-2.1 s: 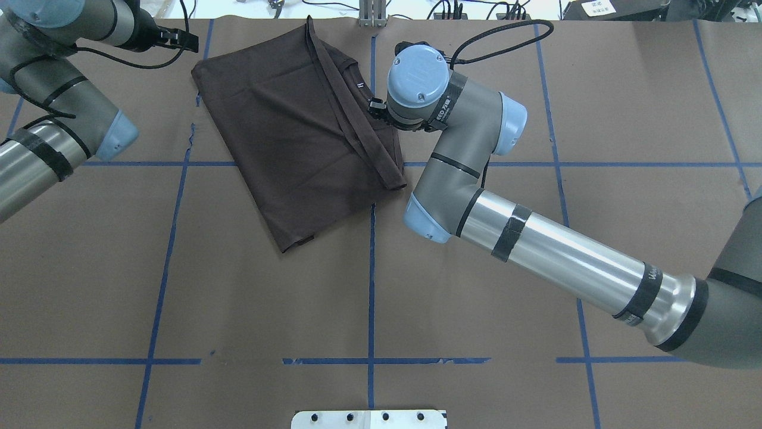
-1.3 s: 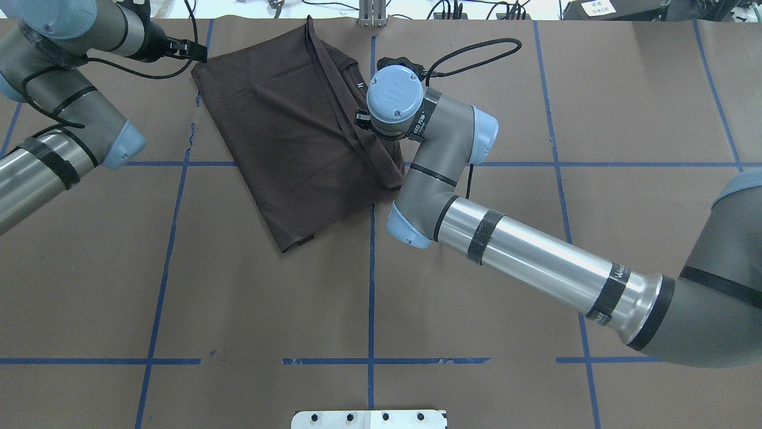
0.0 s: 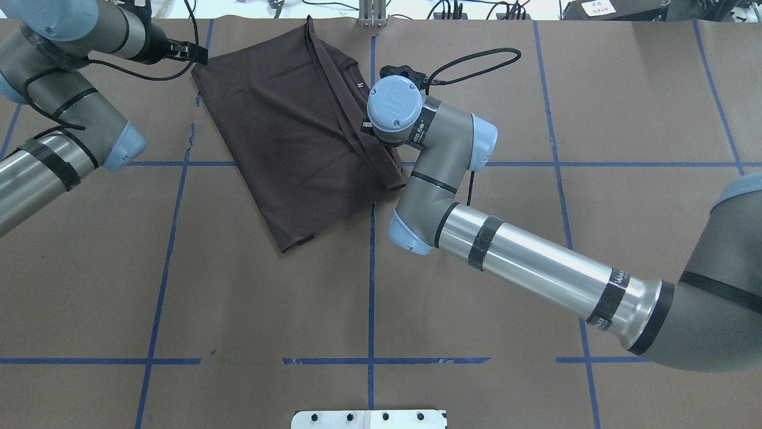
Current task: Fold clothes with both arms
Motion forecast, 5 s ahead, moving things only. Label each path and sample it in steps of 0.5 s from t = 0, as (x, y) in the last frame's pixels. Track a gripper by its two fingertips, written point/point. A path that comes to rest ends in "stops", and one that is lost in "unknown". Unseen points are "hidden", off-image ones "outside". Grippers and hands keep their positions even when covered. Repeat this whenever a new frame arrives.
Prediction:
dark brown shirt: (301, 131) (311, 139) (346, 175) (374, 200) (377, 203) (377, 203) (377, 203) (377, 203) (377, 203) (379, 204) (390, 210)
robot's left gripper: (167, 54)/(206, 60) (171, 56)/(210, 62) (176, 59)/(215, 65) (182, 62)/(220, 69) (184, 62)/(222, 68) (185, 62)/(223, 68) (185, 63)/(223, 69) stops
robot's right gripper: (391, 138)/(395, 139) (398, 149)/(399, 149) (425, 211)/(426, 211) (457, 247)/(458, 247) (439, 253)/(468, 253) (413, 282)/(458, 269) (420, 297)/(442, 286) (421, 305)/(438, 294) (425, 307)/(436, 299) (433, 296)/(434, 295) (484, 298)/(484, 298)

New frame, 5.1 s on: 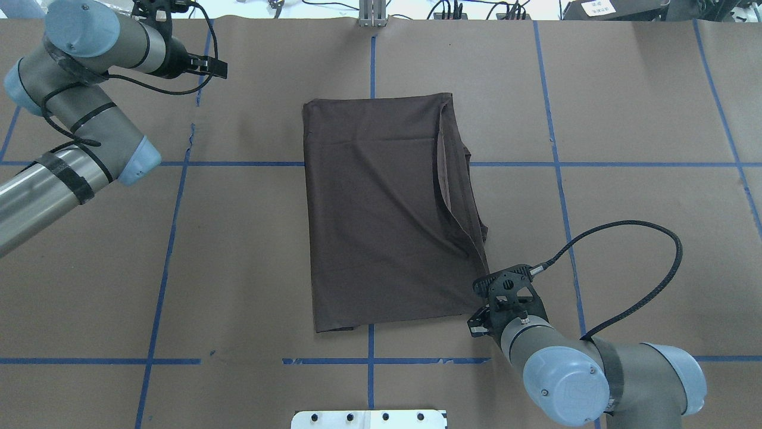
robot's left gripper: (188, 68)/(226, 74) (189, 68)/(227, 74) (222, 104)/(259, 105) (258, 211)/(295, 203) (298, 303)/(326, 290) (314, 321)/(337, 308) (315, 322)/(337, 310) (323, 325)/(338, 317) (325, 331)/(339, 323) (330, 327)/(331, 326) (317, 324)/(318, 323)
robot's right gripper: (491, 301)/(491, 301) (476, 307)/(490, 303) (459, 273)/(504, 268) (461, 245)/(506, 248) (463, 240)/(507, 245) (463, 240)/(508, 245) (464, 240)/(509, 245) (464, 240)/(509, 245) (464, 240)/(509, 245) (465, 239)/(510, 245) (457, 254)/(497, 270)

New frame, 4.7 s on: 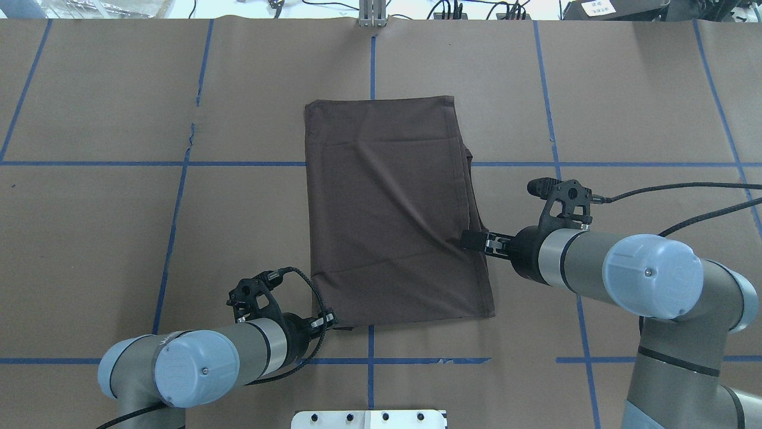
dark brown shirt: (394, 214) (389, 217) (386, 218) (386, 218) (386, 218) (386, 218) (386, 218) (386, 218) (384, 220) (380, 231) (371, 265)
robot's left gripper: (327, 324)/(328, 323) (314, 325)/(315, 324) (314, 328)/(315, 328) (315, 329)/(316, 328) (315, 329)/(316, 328) (315, 328)/(316, 328) (316, 328)/(317, 328) (317, 328)/(318, 328) (318, 328)/(319, 328) (318, 329)/(319, 328) (298, 344)/(299, 344)
robot's right gripper: (464, 239)/(508, 249) (449, 277)/(486, 297) (432, 303)/(461, 327) (434, 294)/(462, 315) (435, 298)/(463, 318) (432, 300)/(459, 320) (431, 305)/(458, 325) (440, 310)/(448, 316) (440, 301)/(441, 302) (432, 294)/(433, 295) (443, 329)/(445, 330)

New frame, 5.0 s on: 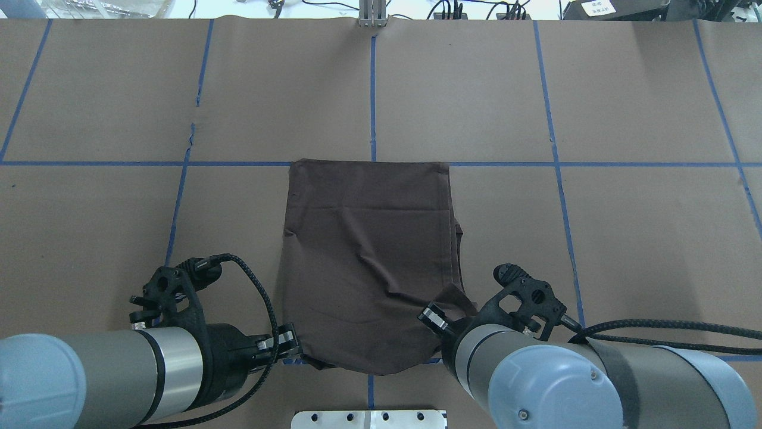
dark brown shirt: (371, 265) (370, 244) (370, 234) (369, 227) (369, 226) (369, 225) (369, 223) (369, 223) (377, 216) (392, 203) (398, 198)
robot's left gripper: (298, 344)/(299, 344) (298, 290)/(300, 290) (294, 211)/(296, 210) (297, 179)/(299, 178) (299, 178)/(300, 178) (294, 179)/(305, 176) (262, 167)/(302, 164) (252, 164)/(295, 162) (252, 163)/(295, 161) (253, 167)/(295, 164) (285, 171)/(326, 166)
robot's right gripper: (443, 329)/(445, 330) (444, 298)/(446, 300) (428, 231)/(429, 232) (413, 191)/(414, 193) (413, 187)/(414, 188) (410, 177)/(419, 184) (384, 177)/(420, 193) (380, 204)/(422, 208) (413, 181)/(454, 181) (438, 134)/(480, 137) (438, 108)/(483, 113)

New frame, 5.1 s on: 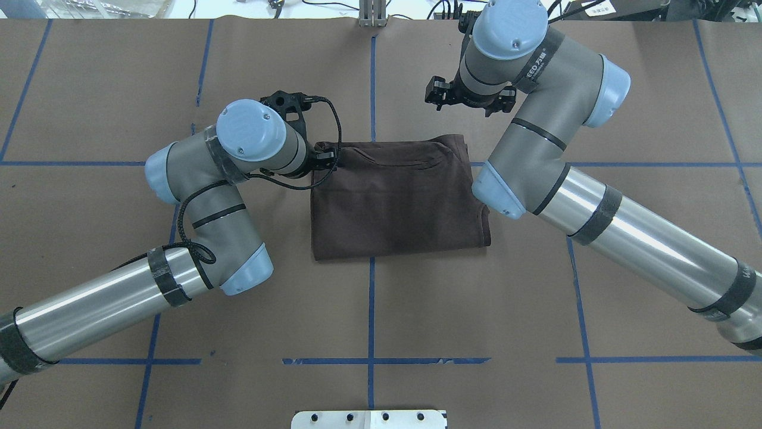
robot's left gripper: (292, 171)/(333, 167) (302, 169)/(342, 165) (283, 150)/(323, 147) (241, 128)/(281, 129) (188, 99)/(230, 108) (53, 84)/(101, 104) outside outside outside outside outside
robot's right gripper: (440, 107)/(485, 113) (444, 109)/(488, 114) (446, 111)/(491, 116) (452, 114)/(496, 119) (506, 112)/(552, 113) (647, 124)/(696, 117) (751, 174)/outside outside outside outside outside

